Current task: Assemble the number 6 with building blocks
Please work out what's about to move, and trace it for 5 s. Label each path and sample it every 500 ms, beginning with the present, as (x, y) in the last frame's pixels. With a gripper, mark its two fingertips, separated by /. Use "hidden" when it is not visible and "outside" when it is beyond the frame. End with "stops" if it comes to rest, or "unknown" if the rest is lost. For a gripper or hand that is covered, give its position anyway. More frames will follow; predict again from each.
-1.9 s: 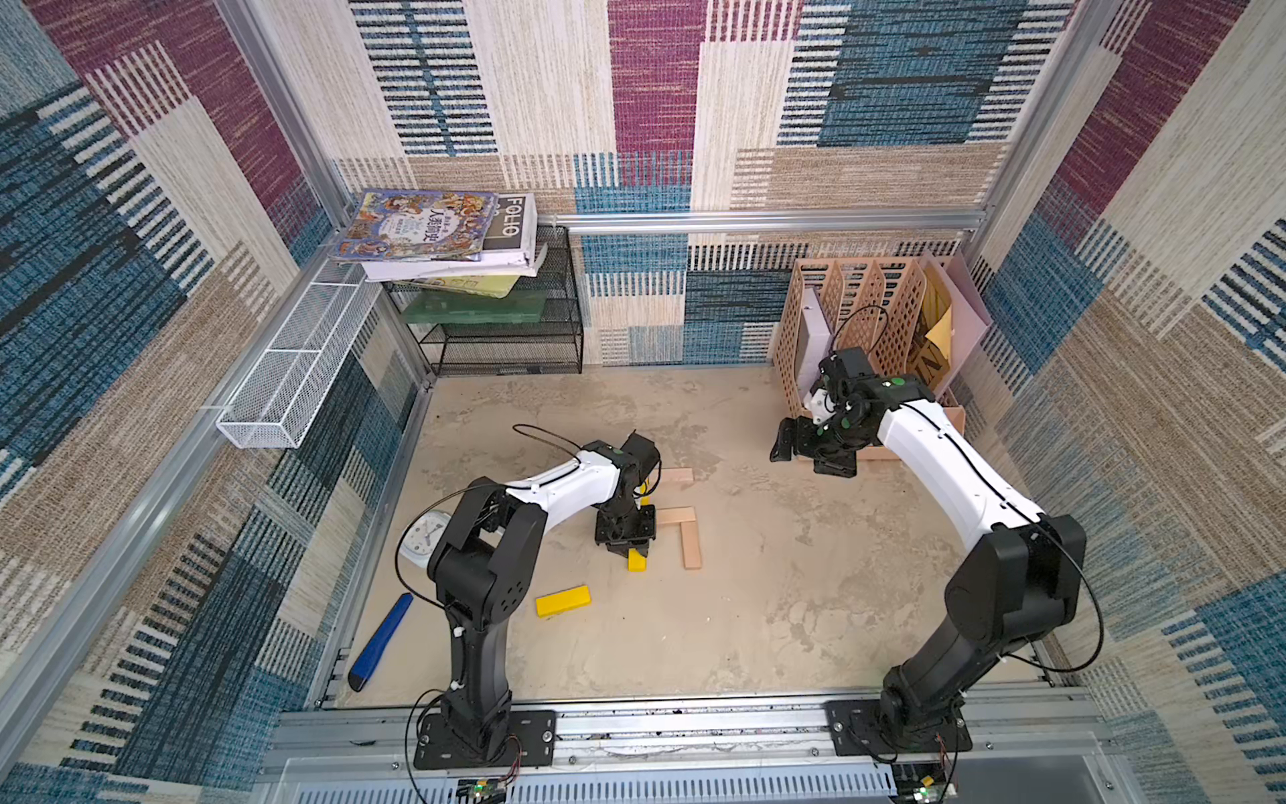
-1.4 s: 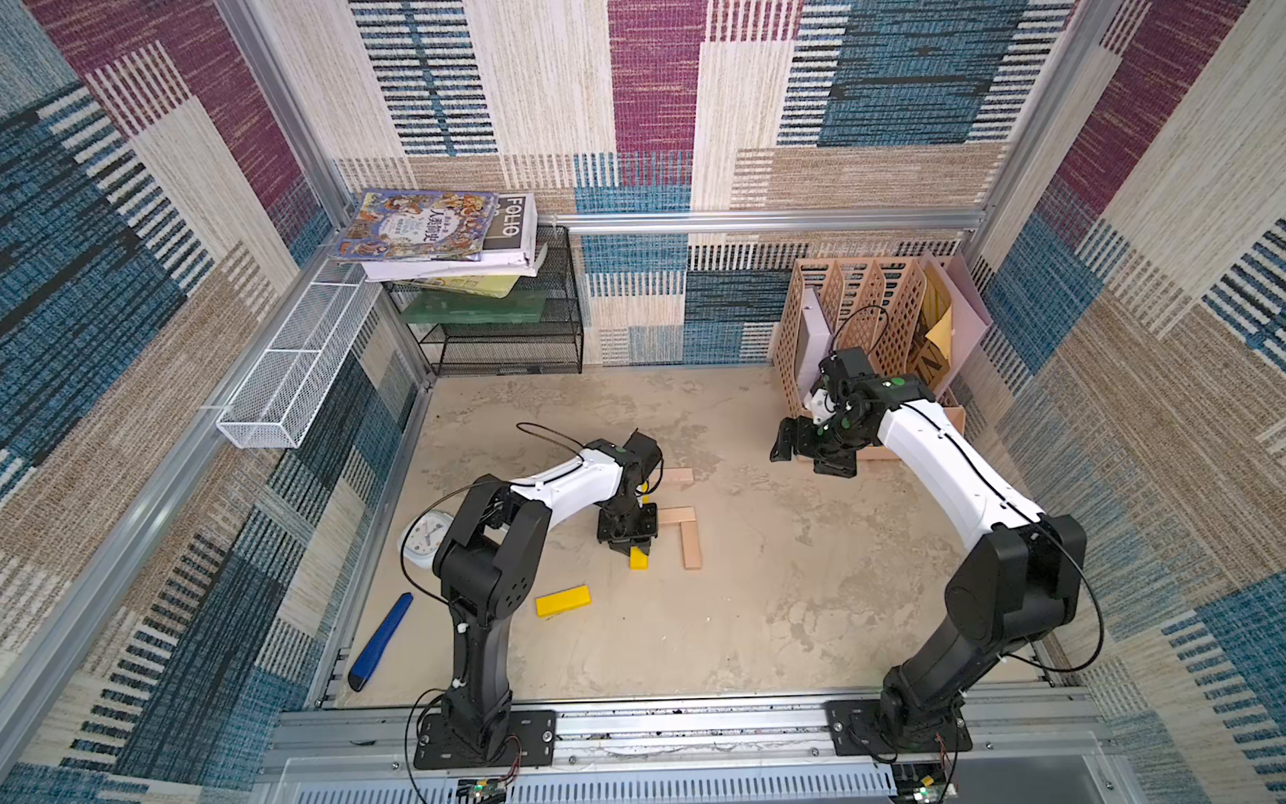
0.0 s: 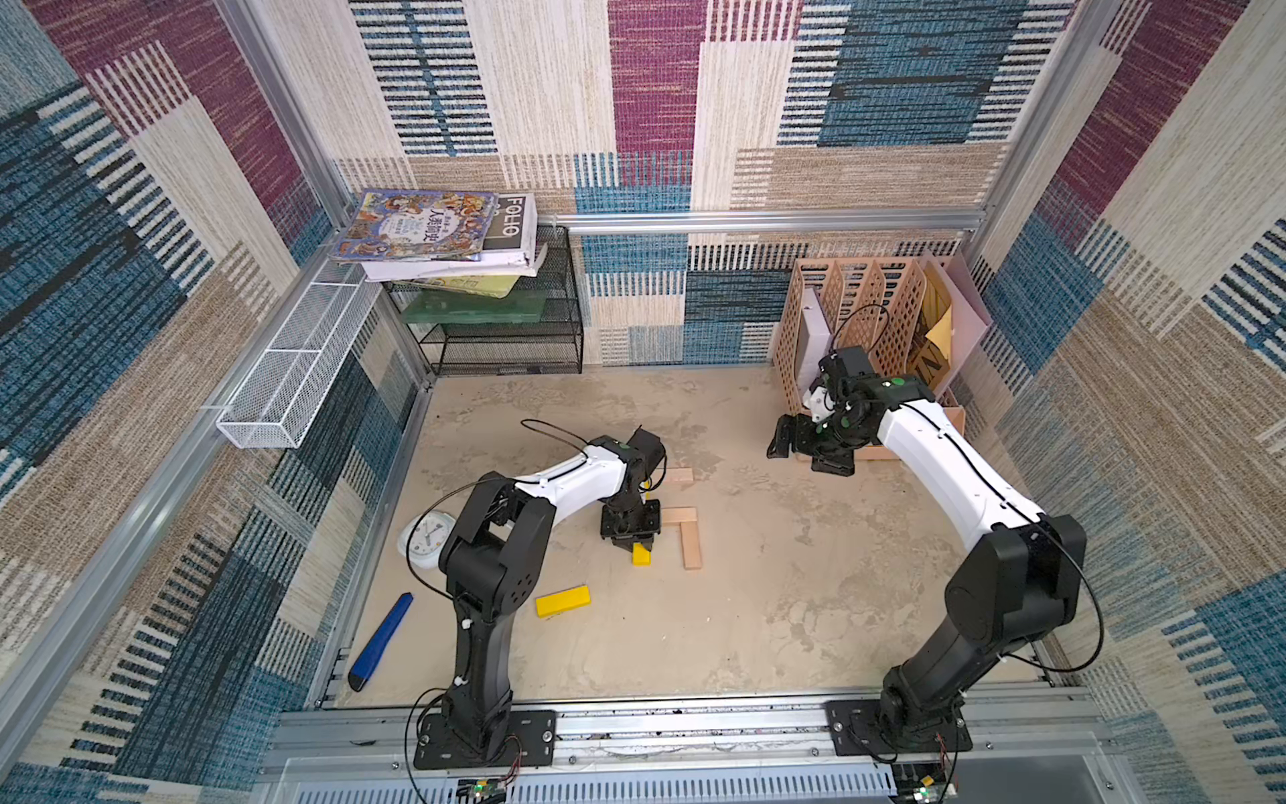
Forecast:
robot's left gripper: (636, 549)/(649, 547) (634, 543)/(647, 542) (635, 544)/(648, 543) (633, 547)/(649, 546) (631, 546)/(651, 545) (634, 507)/(654, 505) (496, 475)/(516, 460) (465, 529)/(485, 511) stops
robot's right gripper: (769, 454)/(812, 467) (765, 451)/(809, 464) (763, 449)/(808, 463) (763, 451)/(808, 464) (763, 452)/(808, 465) (757, 431)/(804, 441) (650, 444)/(686, 428) (563, 596)/(572, 547) (558, 619)/(562, 565) (575, 609)/(579, 565) (572, 608)/(574, 592)

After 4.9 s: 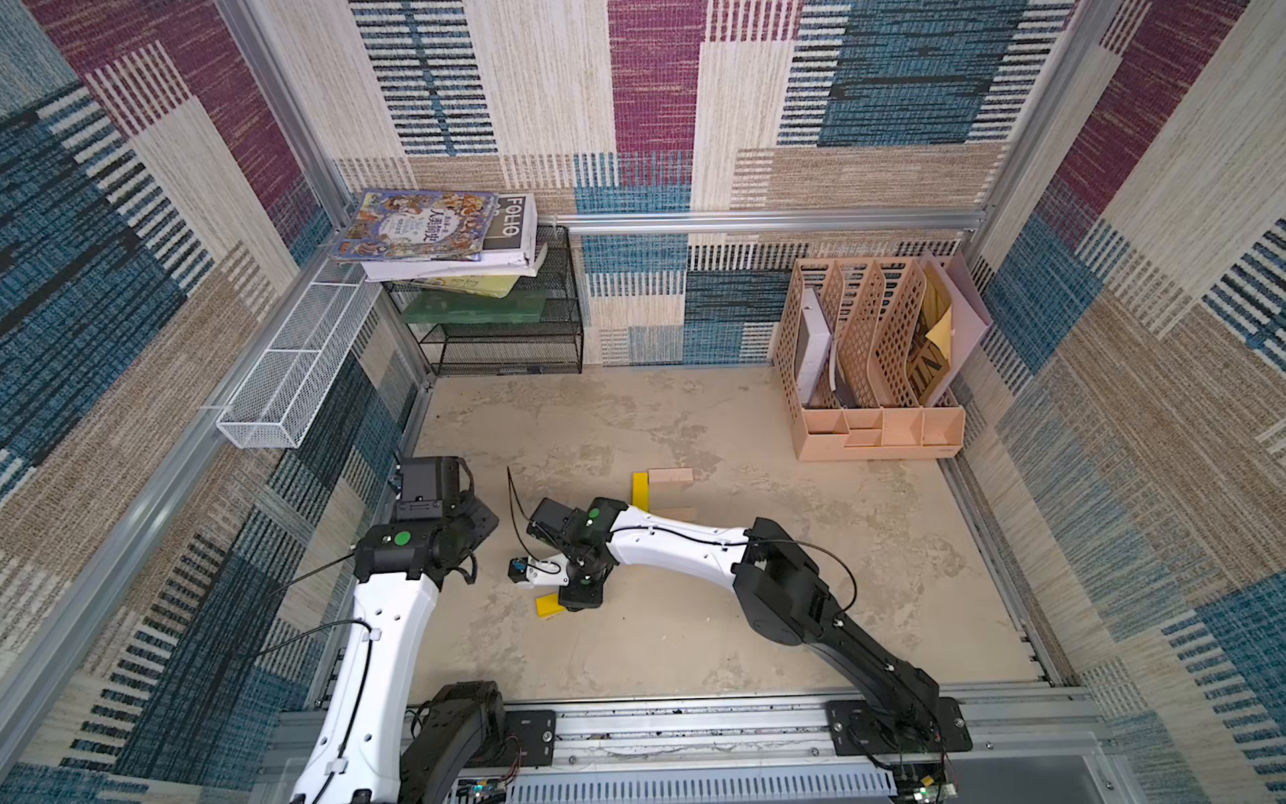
yellow block: (563, 599) (601, 589) (624, 583) (646, 578) (654, 576) stops
robot's right gripper: (573, 610)/(575, 588) (611, 599)/(613, 583) (652, 595)/(653, 578) (663, 587)/(665, 571) (670, 589)/(672, 569) (672, 585)/(675, 565) (672, 580)/(675, 560) (672, 586)/(679, 548) (663, 548)/(675, 507) (735, 545)/(736, 544) (713, 562)/(714, 561)

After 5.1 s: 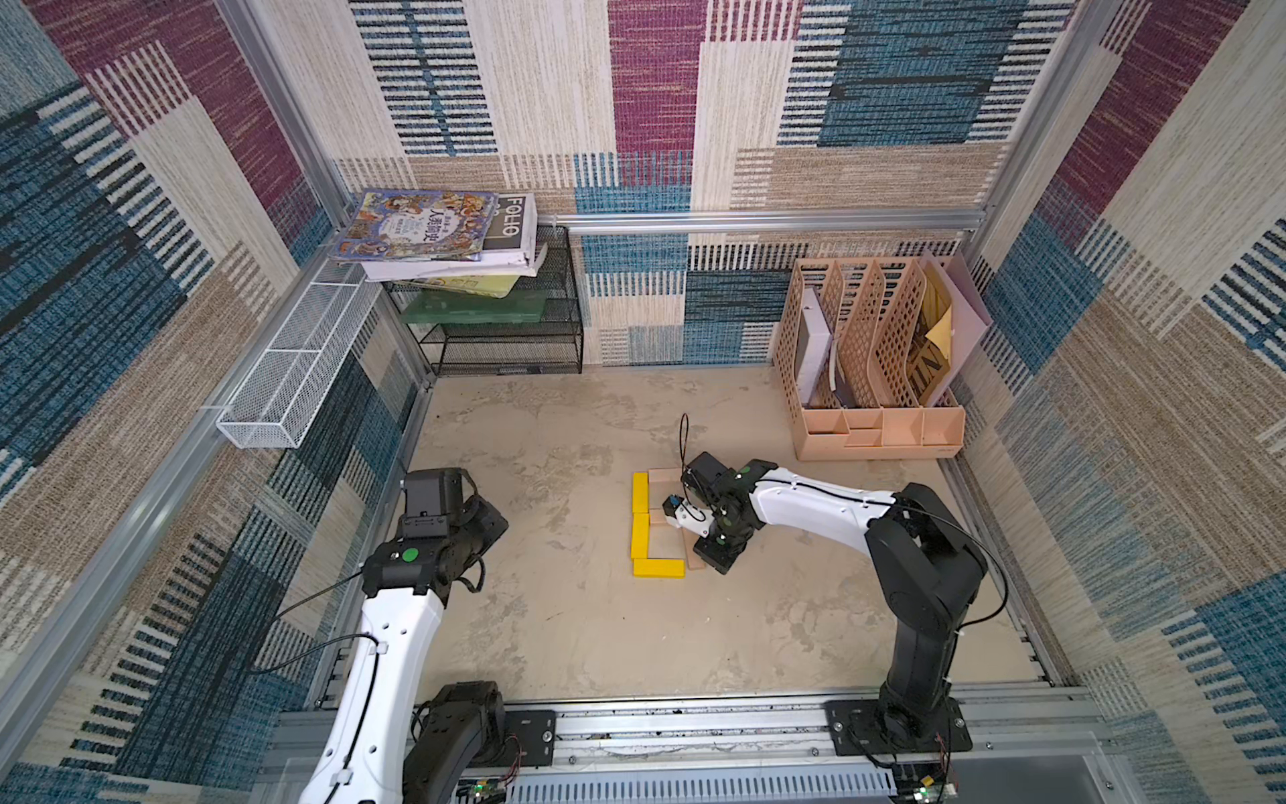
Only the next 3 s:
robot's left gripper: (481, 531)/(497, 514) (481, 531)/(497, 514) (474, 508)/(492, 490) (458, 507)/(507, 491) (482, 481)/(528, 476) stops
robot's right gripper: (712, 562)/(712, 561) (705, 560)/(706, 559) (714, 489)/(748, 462) (843, 519)/(897, 525) (846, 482)/(897, 483) (833, 471)/(882, 468) (833, 475)/(882, 472)

